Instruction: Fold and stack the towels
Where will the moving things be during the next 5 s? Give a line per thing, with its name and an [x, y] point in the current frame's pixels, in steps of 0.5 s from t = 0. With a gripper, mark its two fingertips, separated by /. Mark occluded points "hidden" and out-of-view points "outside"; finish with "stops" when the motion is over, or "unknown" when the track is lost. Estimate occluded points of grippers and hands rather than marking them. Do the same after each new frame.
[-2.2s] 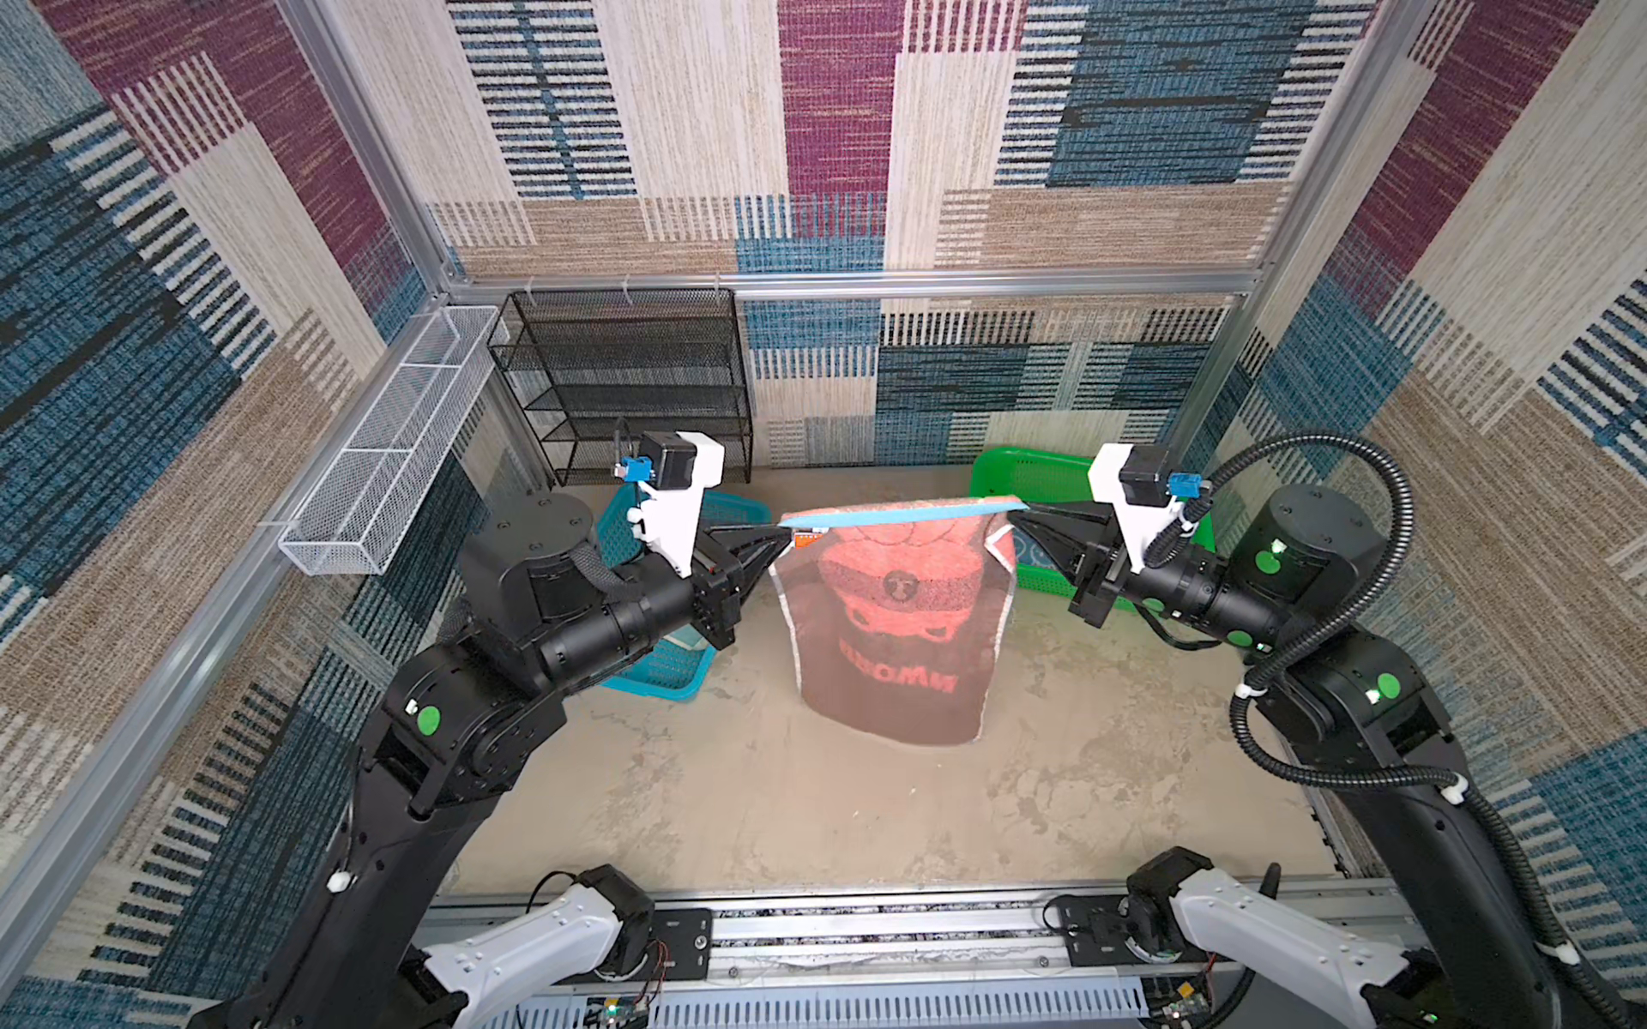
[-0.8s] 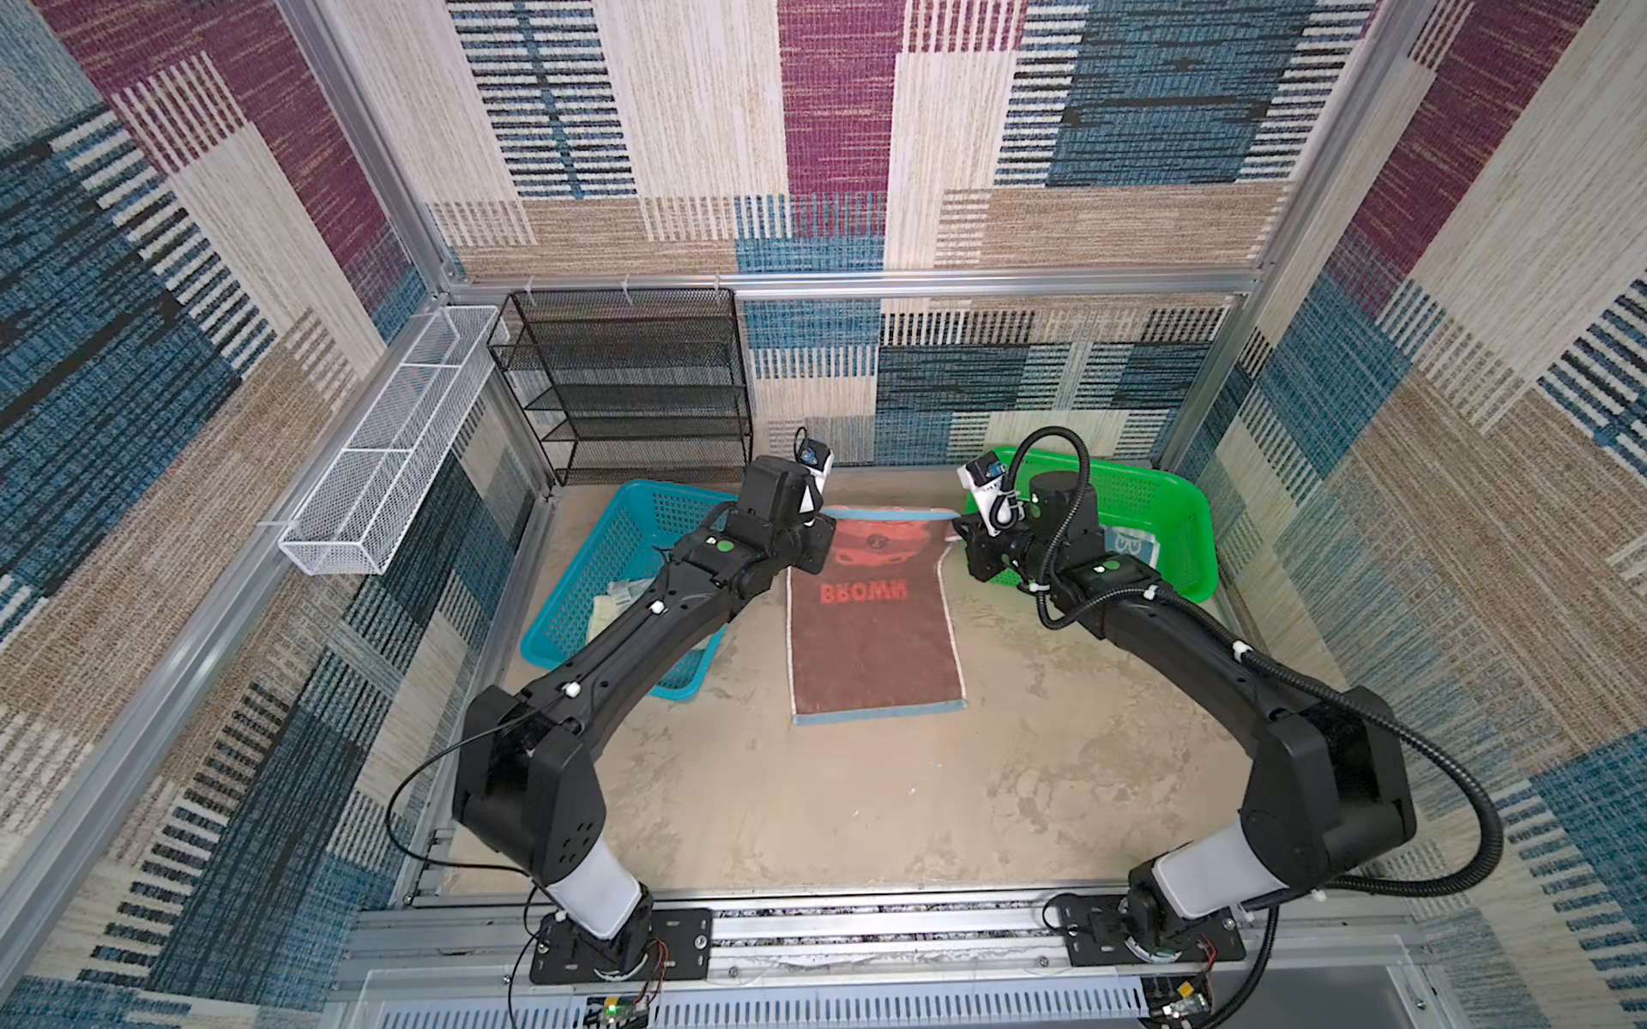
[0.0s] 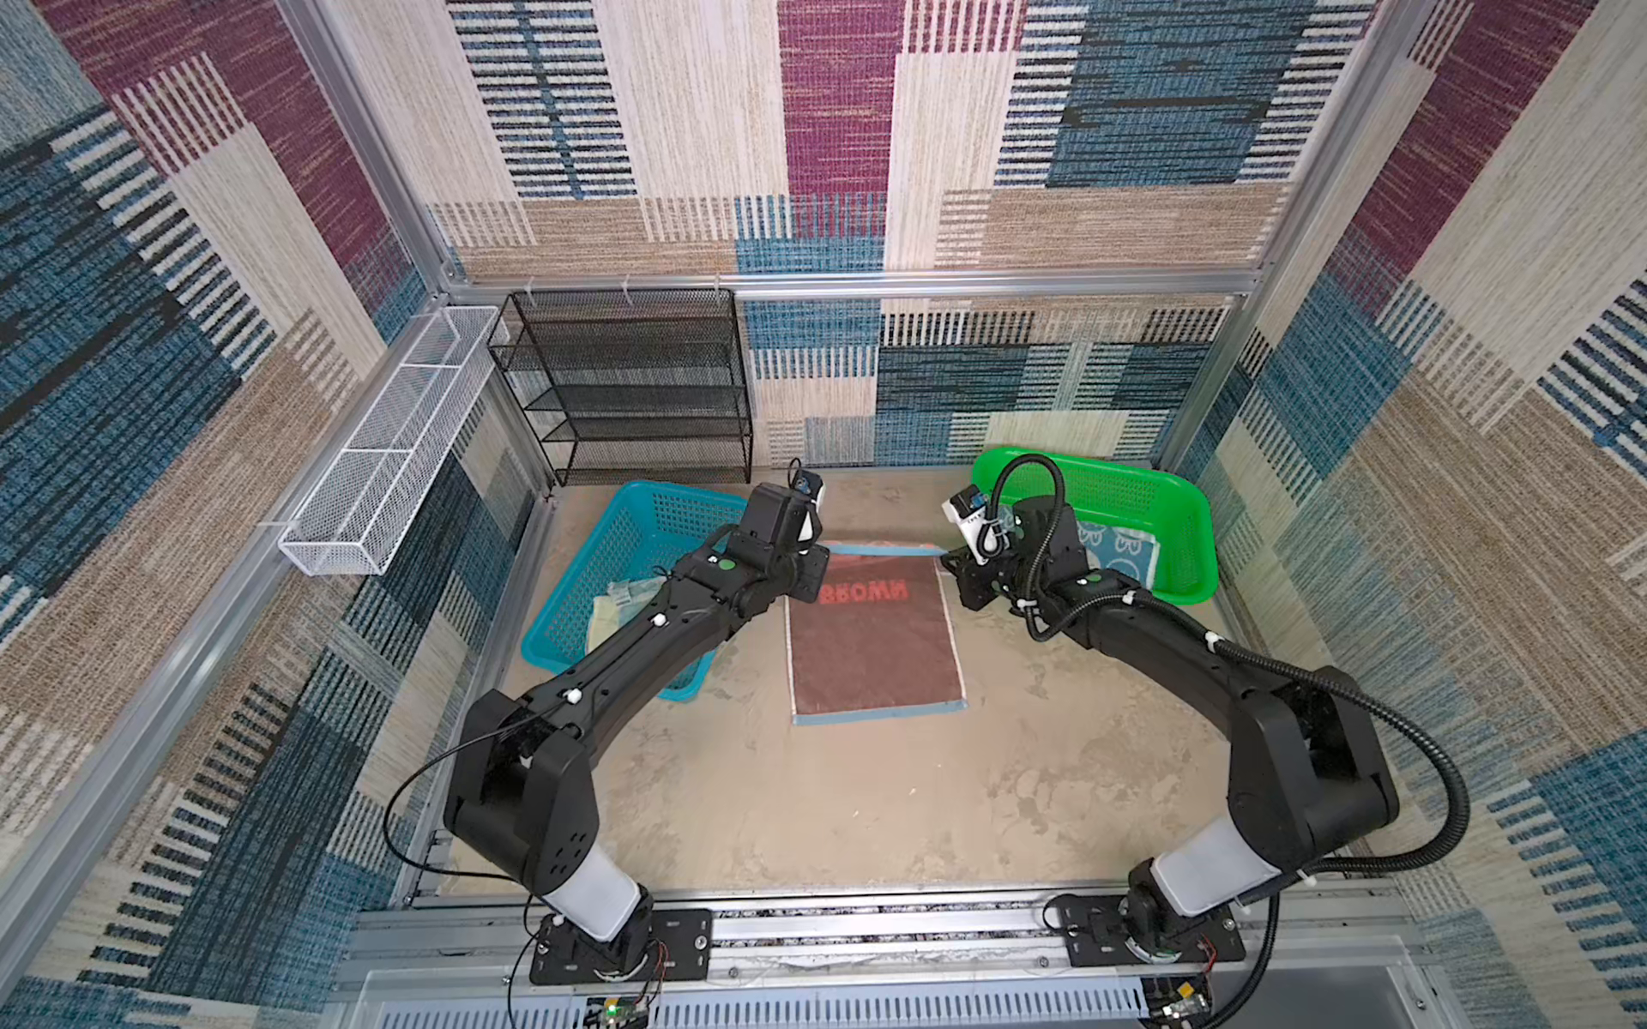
robot's left gripper: [800, 553]/[803, 554] [804, 623]/[807, 624] [805, 670]/[808, 670] [800, 695]/[803, 696] [777, 712]/[799, 717] [773, 690]/[803, 696] [787, 626]/[822, 632] [796, 604]/[828, 608] [786, 594]/[818, 595] [796, 589]/[823, 589] [813, 592]/[815, 592]
robot's right gripper: [948, 559]/[950, 558] [952, 626]/[954, 625] [950, 678]/[952, 677] [941, 711]/[943, 710] [936, 724]/[947, 720] [938, 688]/[958, 681] [943, 610]/[970, 611] [957, 601]/[983, 604] [947, 590]/[968, 593] [945, 588]/[963, 590] [951, 591]/[953, 591]

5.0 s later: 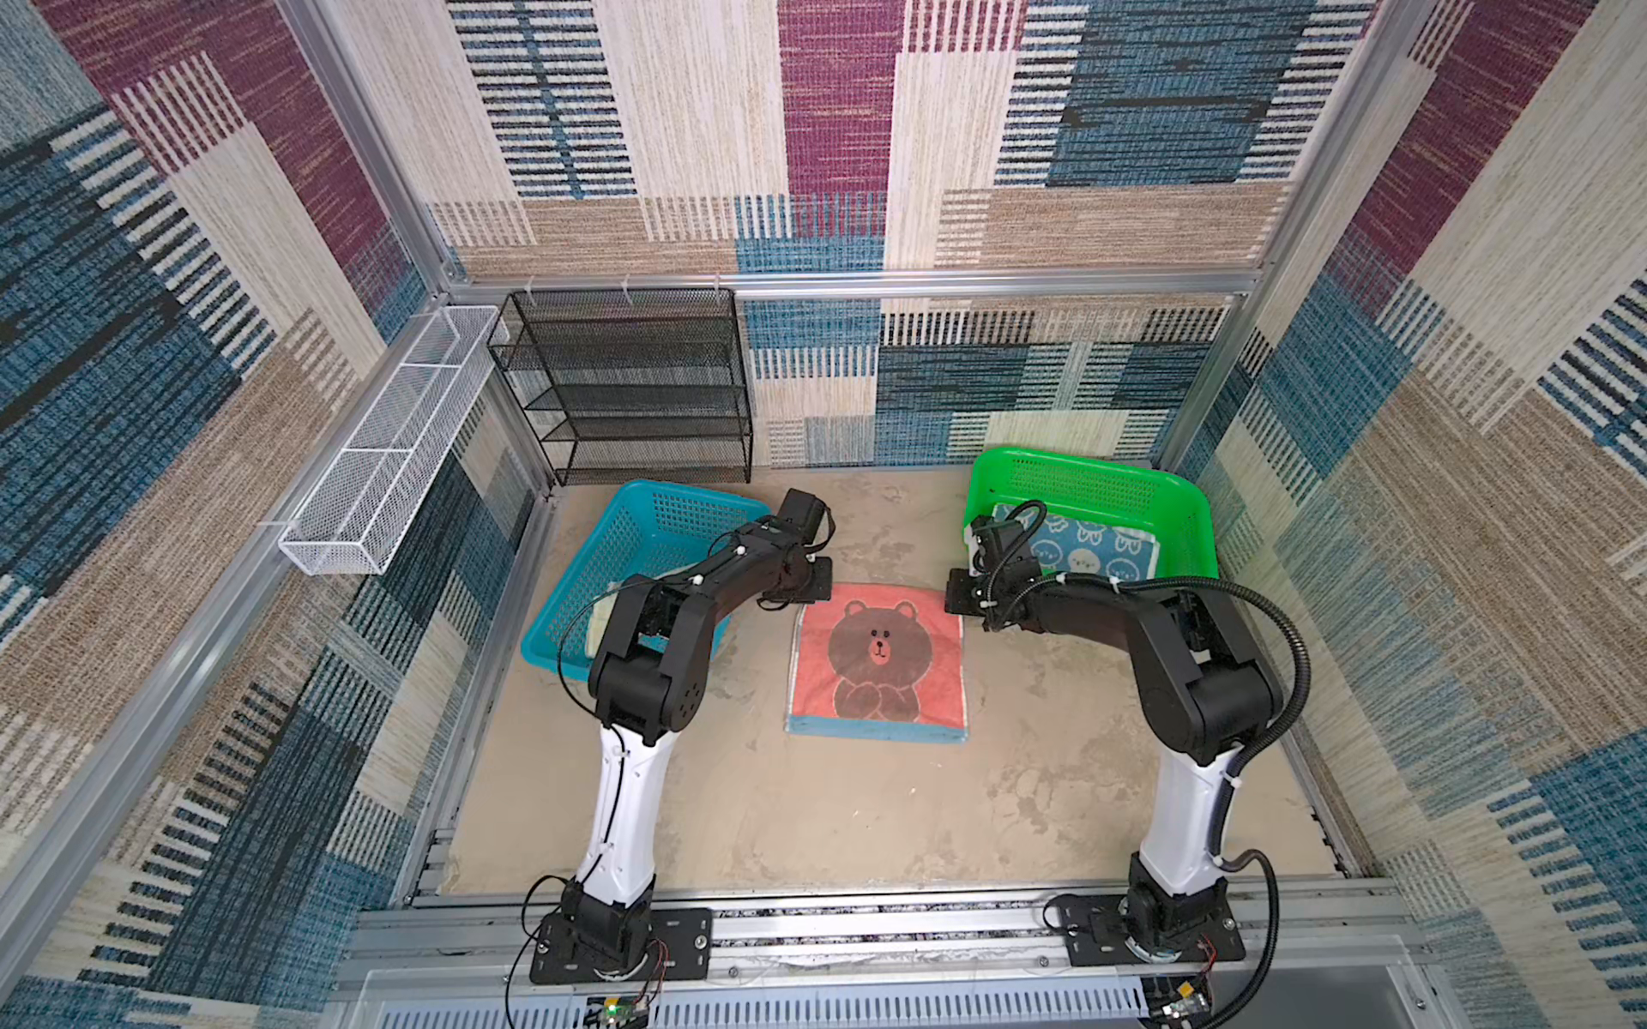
red and brown bear towel: [878, 661] [878, 655] [878, 648] [879, 656] [882, 674] [885, 691] [885, 695] [885, 695] [885, 679] [928, 617] [970, 554]
robot's left gripper: [813, 592]/[815, 592] [808, 587]/[810, 587] [799, 570]/[801, 570] [805, 622]/[807, 623] [804, 684]/[806, 684] [787, 673]/[813, 676] [803, 681]/[826, 683] [808, 703]/[831, 704] [815, 691]/[839, 691] [792, 688]/[827, 689] [783, 690]/[817, 692]
robot's right gripper: [951, 591]/[953, 591] [955, 580]/[957, 580] [962, 565]/[963, 565] [971, 608]/[973, 608] [970, 684]/[971, 684] [963, 681]/[983, 682] [952, 679]/[979, 681] [942, 690]/[964, 691] [932, 676]/[934, 676] [916, 571]/[918, 571] [975, 498]/[977, 499]

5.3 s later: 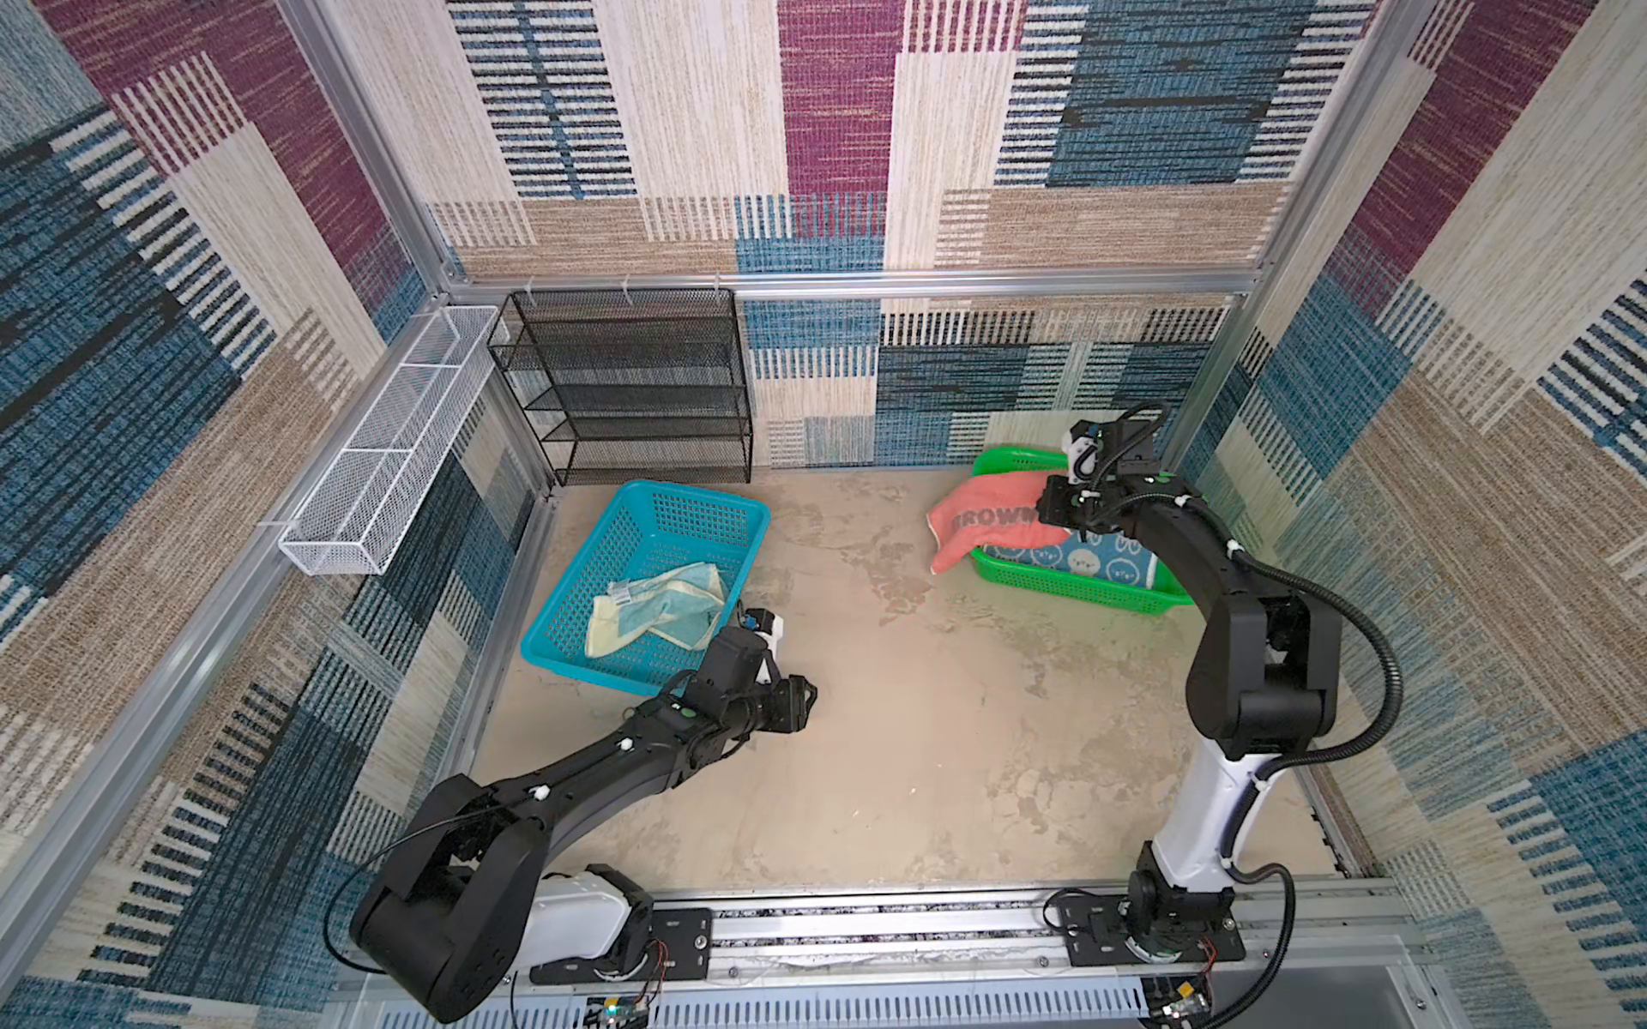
red and brown bear towel: [996, 517] [1027, 529] [1058, 540] stops
teal and cream towel: [656, 610] [656, 610] [656, 610] [656, 610] [656, 610] [656, 610] [662, 610] [668, 607] [674, 601] [709, 579] [775, 602]
robot's left gripper: [781, 692]/[816, 694] [778, 693]/[813, 694] [780, 693]/[814, 694] [783, 681]/[818, 683] [754, 638]/[797, 637] [636, 621]/[703, 597] [622, 630]/[670, 603] [653, 608]/[665, 602] [667, 580]/[670, 578] [692, 548]/[696, 547] [826, 604]/[829, 605]
robot's right gripper: [1041, 503]/[1044, 504] [1100, 532]/[1103, 533] [1091, 535]/[1153, 550] [1083, 517]/[1144, 530] [992, 529]/[1046, 526] [893, 588]/[940, 576] [885, 612]/[934, 599] [886, 616]/[935, 604] [903, 617]/[956, 606] [919, 616]/[974, 613] [945, 579]/[1007, 575]

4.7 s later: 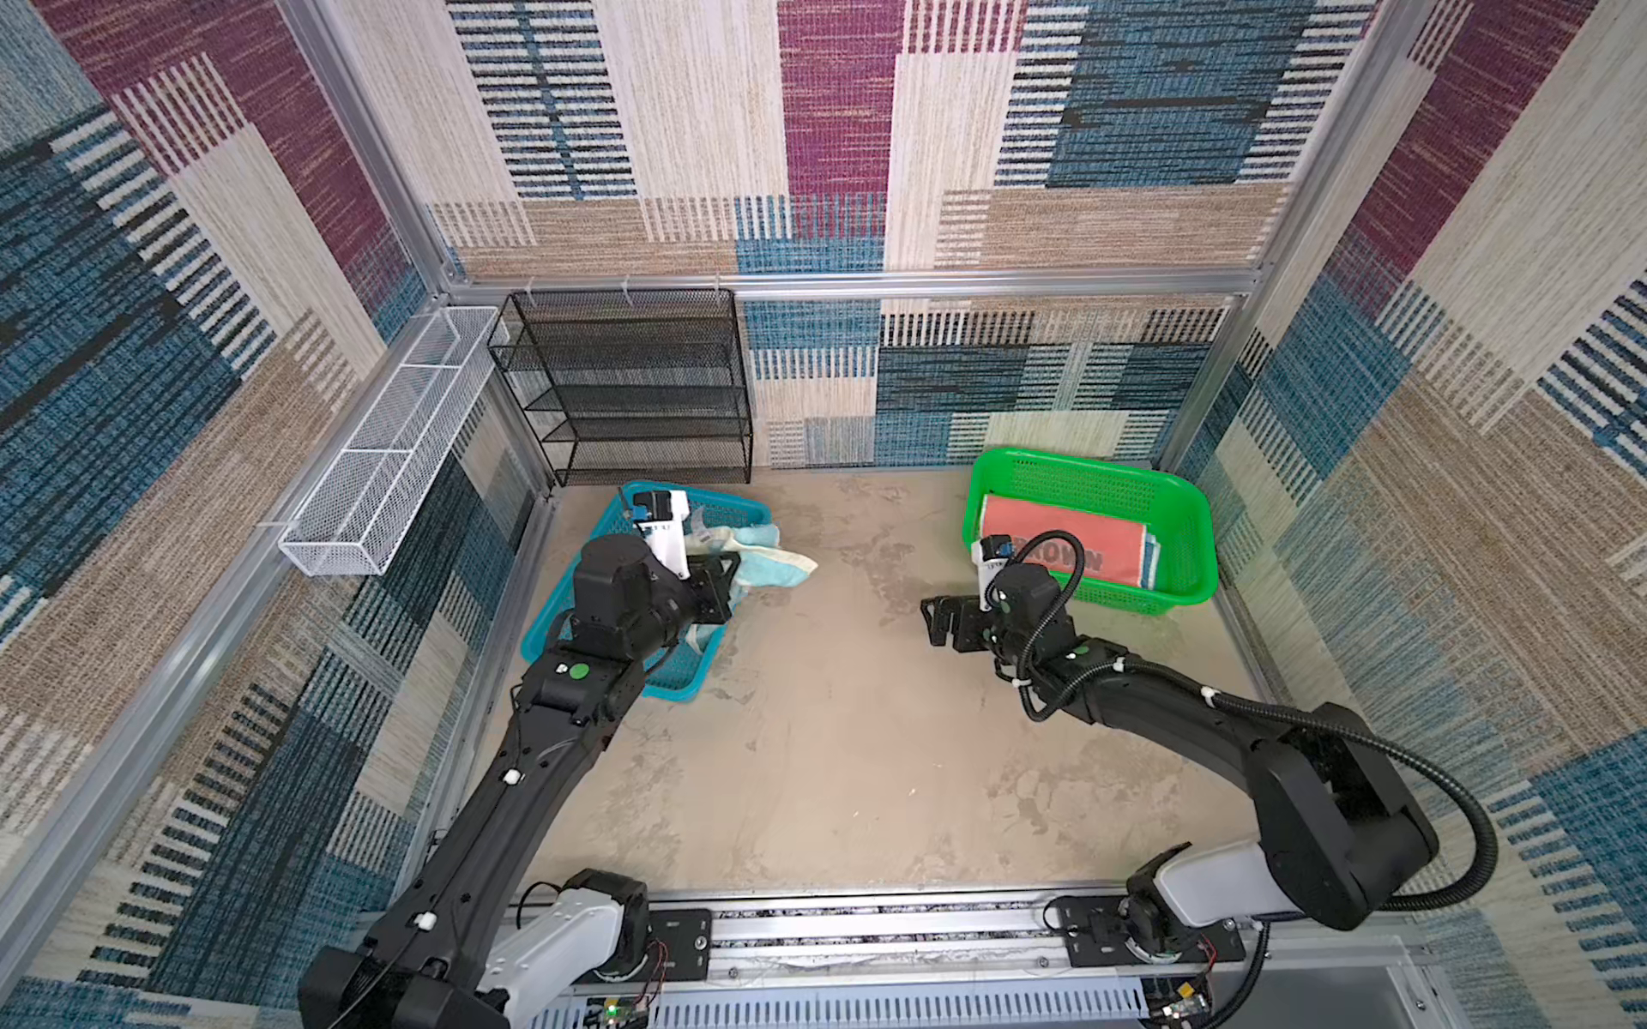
teal and cream towel: [728, 569] [806, 625] [814, 657] [848, 678] [866, 690] [869, 691] [870, 680] [870, 660] [867, 660] [863, 665] [862, 681]
robot's left gripper: [735, 556]/[738, 556] [854, 639]/[857, 640] [913, 693]/[916, 694] [883, 682]/[937, 704] [820, 655]/[880, 673] [790, 658]/[851, 669] [795, 655]/[855, 666] [782, 645]/[844, 656] [752, 633]/[817, 645] [776, 648]/[833, 666] [797, 614]/[852, 633]
robot's right gripper: [924, 603]/[981, 600] [954, 581]/[1018, 575] [955, 600]/[1018, 591] [951, 637]/[1007, 625] [946, 669]/[995, 659] [943, 696]/[983, 688] [938, 687]/[939, 687] [953, 612]/[954, 612] [913, 619]/[914, 618] [914, 641]/[915, 640] [912, 726]/[913, 725]

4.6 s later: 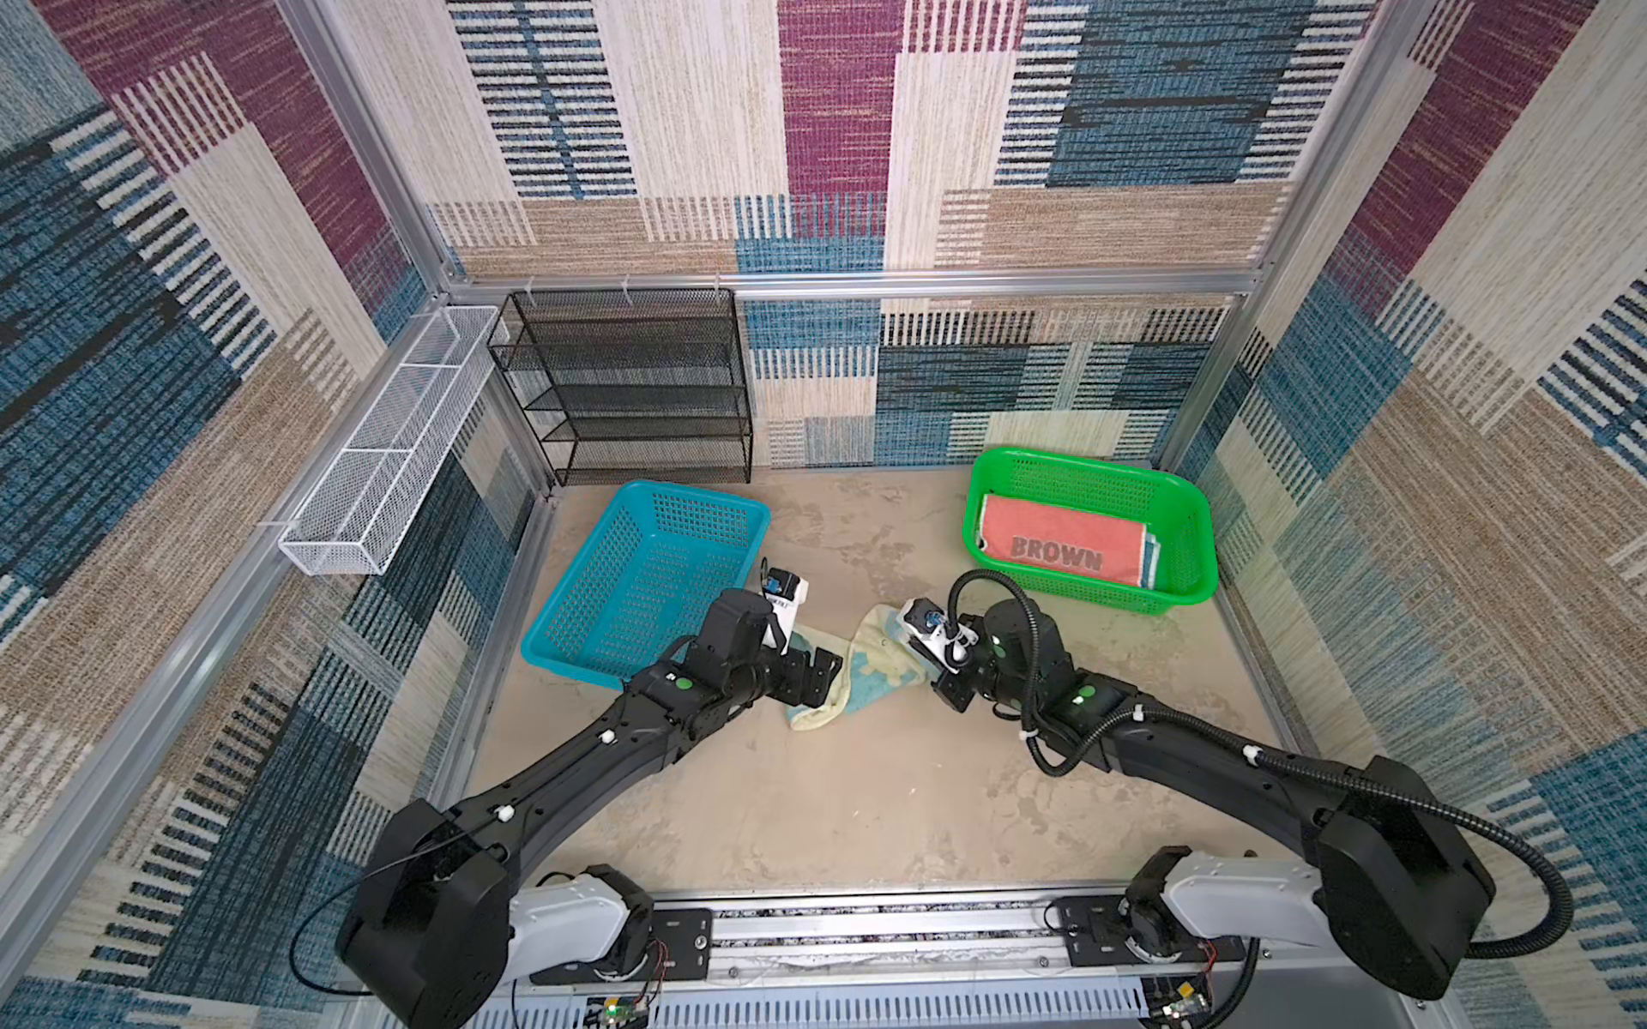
teal and cream towel: [862, 666] [862, 684] [867, 689] [875, 695] [875, 695] [875, 695] [865, 688] [853, 687] [846, 687] [839, 677] [835, 634]
robot's left gripper: [785, 644]/[840, 662] [799, 607]/[853, 626] [856, 610]/[904, 630] [908, 626]/[952, 650] [914, 646]/[950, 670] [918, 656]/[922, 658] [817, 629]/[820, 630] [795, 638]/[798, 638] [797, 640]/[800, 640] [796, 637]/[799, 637] [797, 540]/[801, 540]
robot's right gripper: [911, 644]/[912, 643] [917, 741]/[920, 738] [947, 701]/[989, 691] [987, 685]/[1036, 693] [991, 689]/[1041, 698] [980, 688]/[1030, 691] [917, 672]/[958, 647] [891, 727]/[914, 689] [884, 755]/[907, 725] [893, 737]/[894, 734] [918, 594]/[920, 592]

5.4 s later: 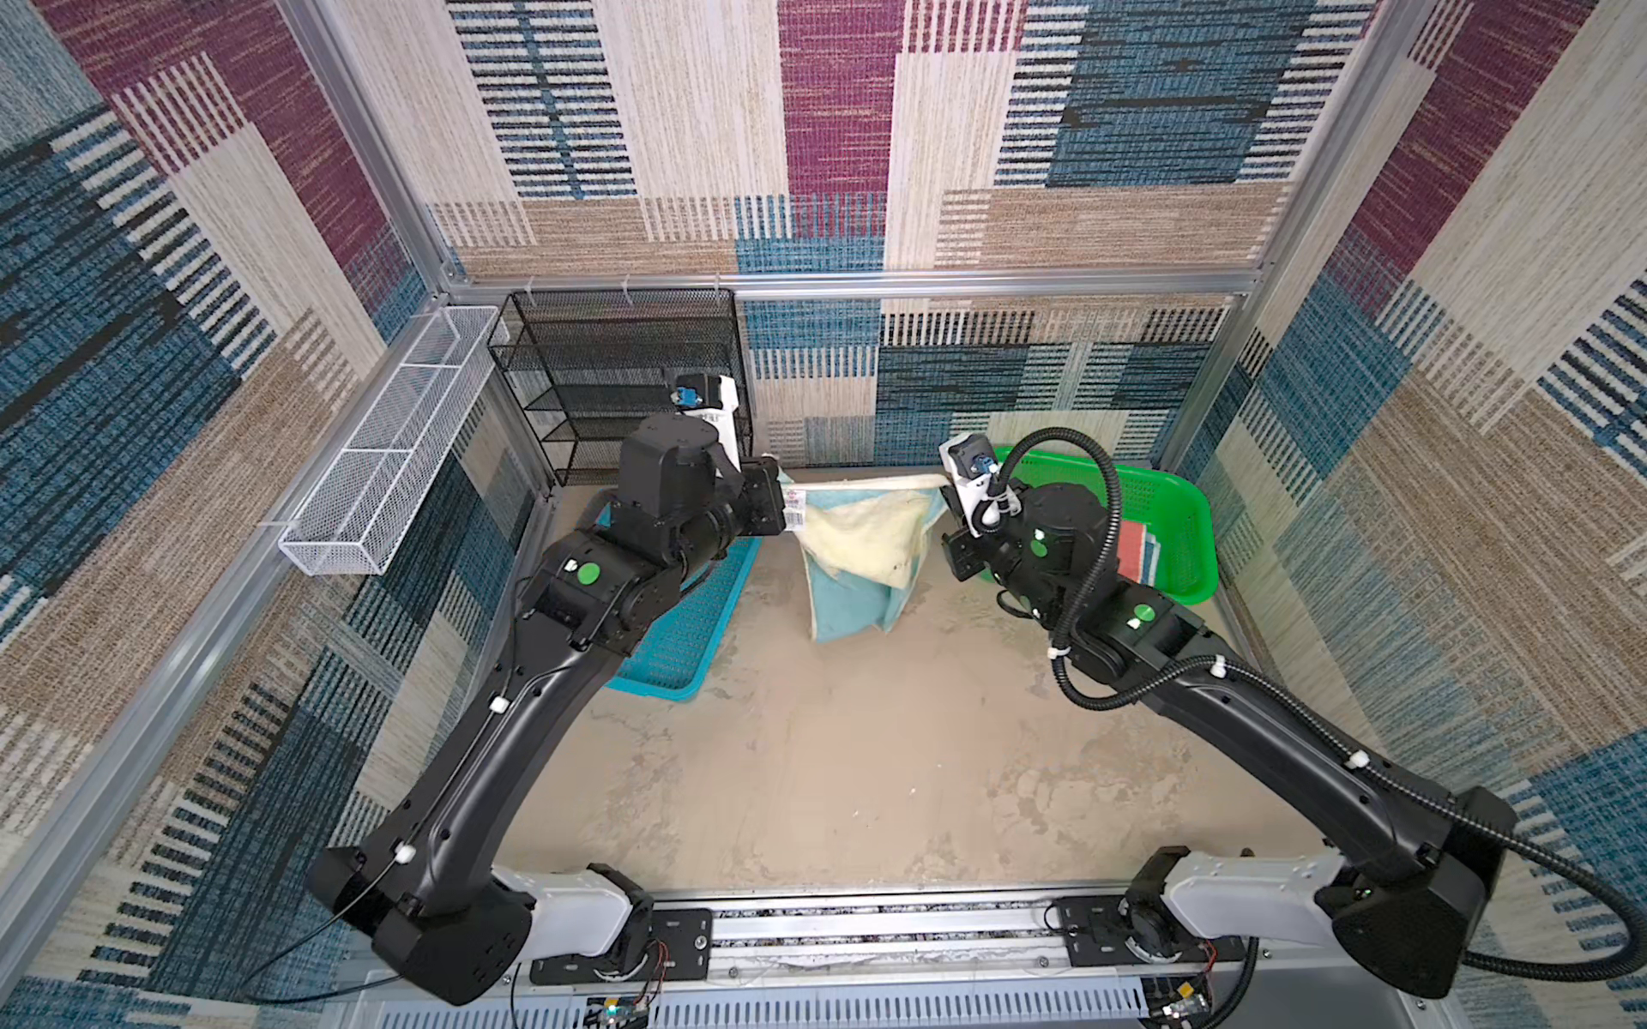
teal and cream towel: [862, 548] [867, 551] [856, 589] [855, 614] [864, 625] [862, 637] [859, 649] [854, 666] [854, 677] [849, 692] [847, 692]
robot's left gripper: [770, 466]/[774, 466] [746, 487]/[750, 487] [736, 485]/[740, 484] [779, 463]/[783, 461] [798, 518]/[801, 517] [797, 544]/[799, 543] [780, 610]/[783, 610] [779, 651]/[782, 650] [777, 647]/[781, 647] [769, 653]/[773, 652] [735, 646]/[782, 638]
robot's right gripper: [945, 485]/[948, 483] [959, 497]/[961, 494] [953, 501]/[956, 498] [958, 480]/[960, 478] [941, 552]/[944, 550] [938, 596]/[940, 595] [921, 669]/[923, 668] [912, 723]/[914, 722] [900, 735]/[901, 734] [882, 764]/[884, 762] [866, 771]/[881, 755]

